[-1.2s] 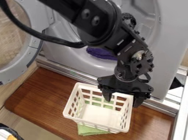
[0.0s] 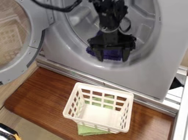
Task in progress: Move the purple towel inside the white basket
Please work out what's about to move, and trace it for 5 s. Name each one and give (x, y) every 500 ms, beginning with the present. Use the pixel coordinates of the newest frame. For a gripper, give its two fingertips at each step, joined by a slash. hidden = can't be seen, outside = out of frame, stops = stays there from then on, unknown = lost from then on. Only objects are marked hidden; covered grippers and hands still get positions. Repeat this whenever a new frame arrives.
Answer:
purple towel: (107, 47) (107, 47) (105, 47) (104, 47) (104, 52) (105, 64) (107, 80) (107, 95) (105, 104) stops
black robot gripper: (101, 61)/(124, 61) (98, 52)/(121, 54) (100, 54)/(118, 55) (103, 57)/(114, 57) (104, 60)/(112, 60) (103, 71)/(111, 72) (102, 88)/(111, 89) (100, 106)/(109, 107) (99, 120)/(106, 121) (94, 122)/(109, 123) (88, 120)/(114, 123)

